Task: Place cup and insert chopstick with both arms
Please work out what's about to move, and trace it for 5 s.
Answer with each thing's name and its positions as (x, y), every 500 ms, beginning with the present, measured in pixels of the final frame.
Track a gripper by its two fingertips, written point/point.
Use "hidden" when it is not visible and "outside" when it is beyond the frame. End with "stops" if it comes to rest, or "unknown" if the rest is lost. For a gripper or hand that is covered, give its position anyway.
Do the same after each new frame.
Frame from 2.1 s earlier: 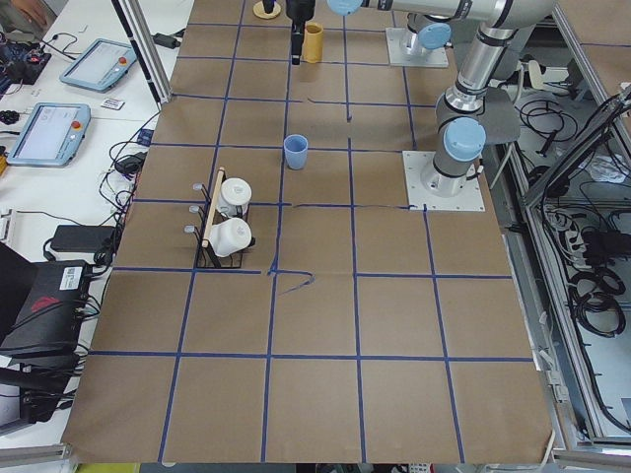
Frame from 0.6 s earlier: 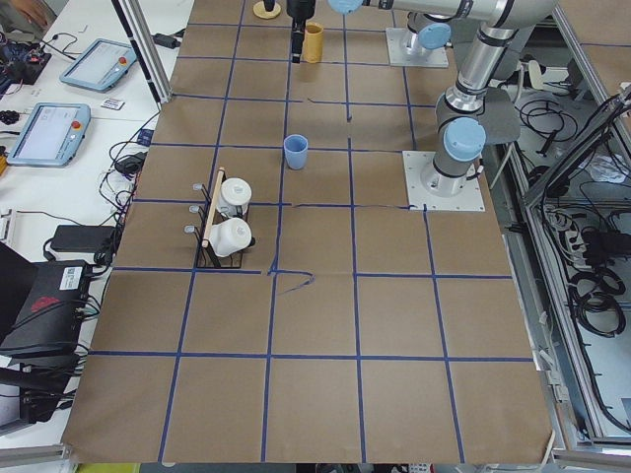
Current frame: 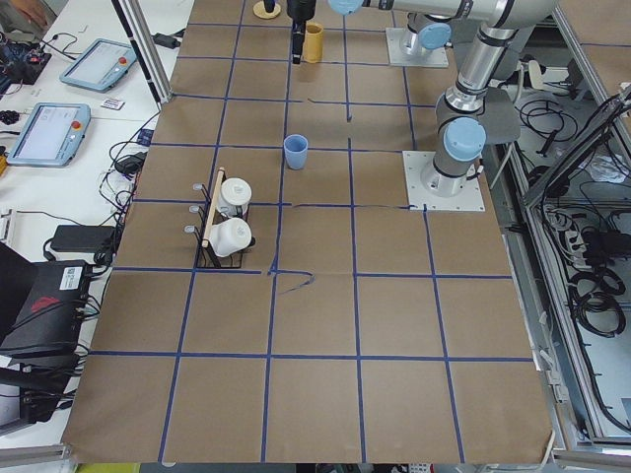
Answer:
light blue cup: (296, 152) (296, 152) (296, 152) (296, 152) (296, 152) (296, 152) (295, 150) (294, 147) (292, 144) (287, 121) (282, 98)
robot's left gripper: (296, 65)/(298, 47) (296, 66)/(297, 47) (296, 65)/(297, 47) (293, 73)/(294, 54) (289, 110)/(291, 91) (286, 133)/(289, 114) (290, 143)/(292, 126) (297, 148)/(298, 141) (295, 140)/(295, 139) (286, 112)/(286, 111) (282, 86)/(281, 85)
robot's right gripper: outside outside outside (298, 18)/(291, 3) (303, 27)/(294, 12) (303, 30)/(295, 19) (302, 28)/(298, 23) (298, 23)/(297, 22) (293, 3)/(292, 2) outside outside

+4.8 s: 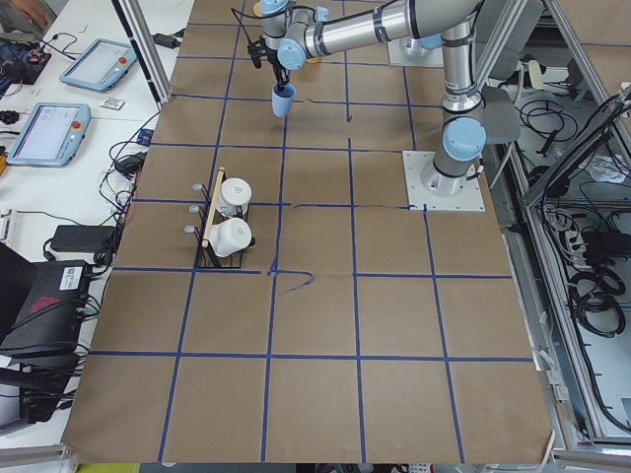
light blue cup: (283, 101) (281, 93) (279, 87) stops
pink chopstick: hidden hidden hidden hidden hidden hidden (277, 58) (279, 66) (280, 72) (277, 71) (272, 72)
robot's left gripper: (282, 92)/(281, 91) (282, 79)/(281, 78) (283, 80)/(280, 73) (277, 66)/(273, 49) (283, 58)/(283, 39) (292, 72)/(297, 55) (288, 72)/(292, 54) stops
robot's right gripper: outside outside outside outside outside (272, 9)/(271, 8) (275, 30)/(274, 29) (275, 45)/(275, 44) (278, 55)/(278, 54) (278, 59)/(278, 57) (269, 43)/(267, 34)

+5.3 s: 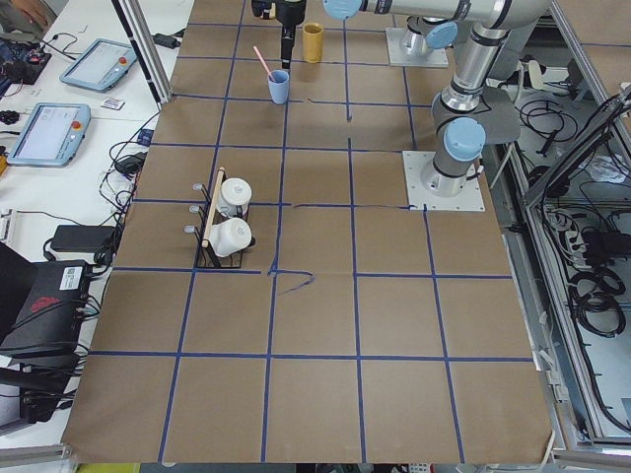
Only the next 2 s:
robot's right gripper: (266, 22)/(265, 9) outside outside stops

